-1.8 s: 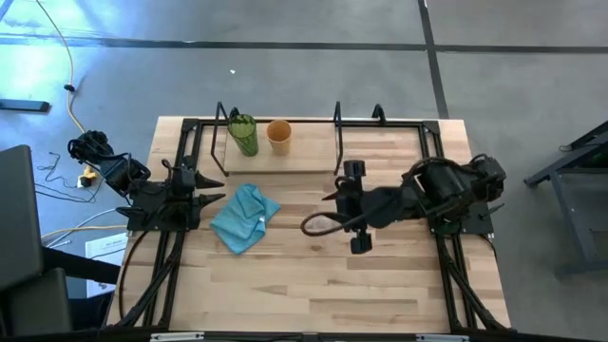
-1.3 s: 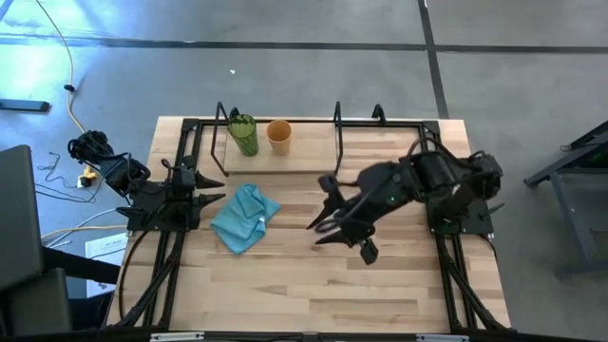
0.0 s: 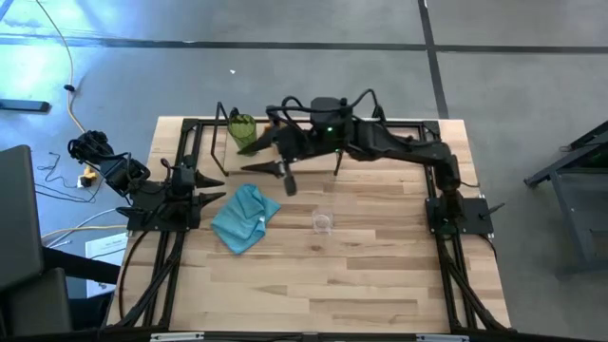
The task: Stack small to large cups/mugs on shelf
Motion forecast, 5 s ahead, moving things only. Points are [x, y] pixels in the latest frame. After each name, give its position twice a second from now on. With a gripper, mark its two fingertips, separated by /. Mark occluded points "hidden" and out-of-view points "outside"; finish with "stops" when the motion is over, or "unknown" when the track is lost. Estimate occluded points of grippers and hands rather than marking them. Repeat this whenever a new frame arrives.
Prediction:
robot's right gripper: [242, 167]/[239, 153] [227, 161]/[224, 148] [251, 133]/[247, 118] [343, 95]/[346, 78] [397, 97]/[402, 83] [431, 100]/[435, 87] [403, 146]/[406, 133] [367, 181]/[369, 171] [348, 204]/[350, 196] [349, 225]/[353, 217] [341, 238]/[344, 232]

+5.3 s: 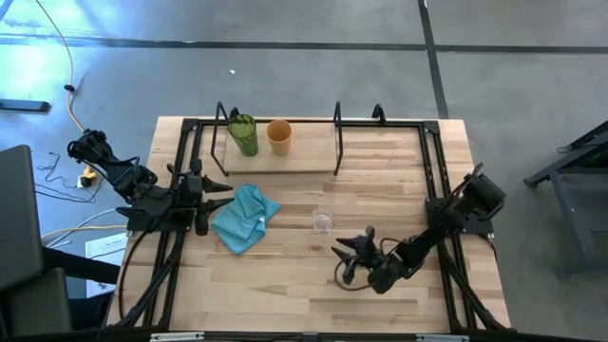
small clear cup: [323, 220] [323, 220] [323, 220] [323, 220] [323, 220] [320, 218] [317, 213] [309, 196] [305, 180] [306, 166] [310, 160]
robot's right gripper: [331, 248]/[335, 241] [329, 244]/[335, 237] [329, 238]/[335, 231] [328, 234]/[334, 227] [327, 232]/[332, 227] [327, 232]/[327, 231] [325, 223]/[325, 223] [317, 206]/[318, 206] [310, 189]/[311, 189] [312, 175]/[312, 174] [315, 165]/[315, 165]

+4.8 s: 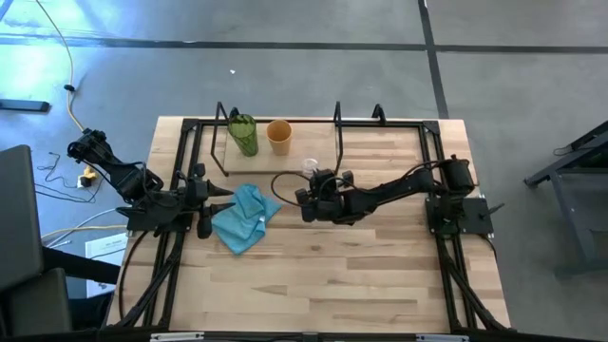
small clear cup: [310, 162] [310, 156] [310, 150] [309, 148] stops
robot's right gripper: [314, 170]/[314, 170] [317, 160]/[317, 160] [313, 158]/[314, 158] [312, 155]/[312, 155] [313, 154]/[313, 154] [313, 151]/[314, 151] [313, 150]/[313, 150] stops

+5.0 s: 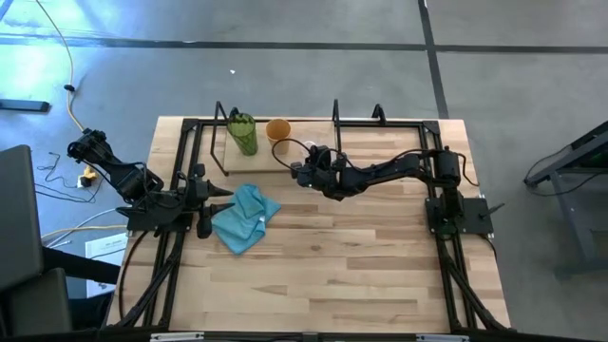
robot's left gripper: [233, 194]/[235, 203] [233, 195]/[235, 204] [233, 195]/[235, 204] [234, 195]/[235, 204] [239, 199]/[240, 208] [249, 211]/[248, 222] [241, 203]/[240, 214] [222, 188]/[221, 199] [205, 176]/[205, 187] [198, 175]/[197, 186] [198, 180]/[198, 191]
robot's right gripper: [309, 149]/[311, 149] [308, 150]/[313, 149] [307, 153]/[314, 151] [306, 159]/[313, 156] [312, 183]/[318, 176] [337, 197]/[338, 188] [365, 179]/[365, 168] [402, 173]/[400, 163] [412, 188]/[409, 178] [408, 190]/[407, 180] [403, 191]/[404, 182]

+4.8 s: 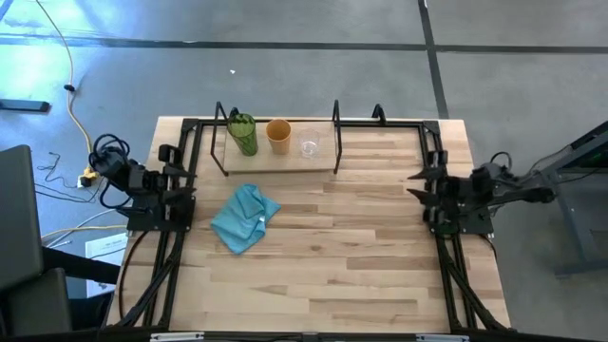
robot's left gripper: [197, 177]/[197, 188] [201, 184]/[201, 195] [201, 184]/[202, 195] [209, 183]/[210, 194] [220, 185]/[221, 195] [223, 187]/[223, 196] [220, 187]/[220, 197] [215, 180]/[216, 190] [213, 194]/[212, 204] [210, 217]/[207, 227] [204, 221]/[202, 231]
robot's right gripper: [406, 189]/[407, 179] [398, 190]/[398, 181] [396, 195]/[395, 188] [385, 186]/[385, 180] [380, 184]/[380, 178] stops

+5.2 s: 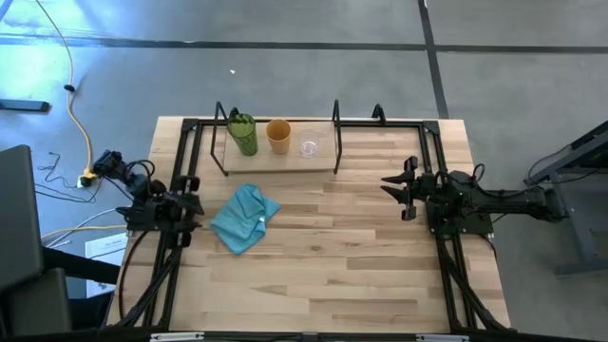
robot's left gripper: [203, 216]/[201, 227] [215, 207]/[213, 218] [228, 202]/[226, 211] [235, 203]/[233, 213] [235, 196]/[234, 205] [236, 193]/[236, 203] [238, 195]/[238, 204] [239, 192]/[239, 201] stops
robot's right gripper: [380, 186]/[380, 180] [378, 188]/[379, 182] [378, 188]/[378, 182] [377, 189]/[378, 182] [377, 189]/[378, 183] [377, 189]/[378, 183] [376, 190]/[377, 184] [375, 191]/[376, 185] [374, 196]/[375, 191] [374, 201]/[374, 196] [376, 206]/[375, 200]

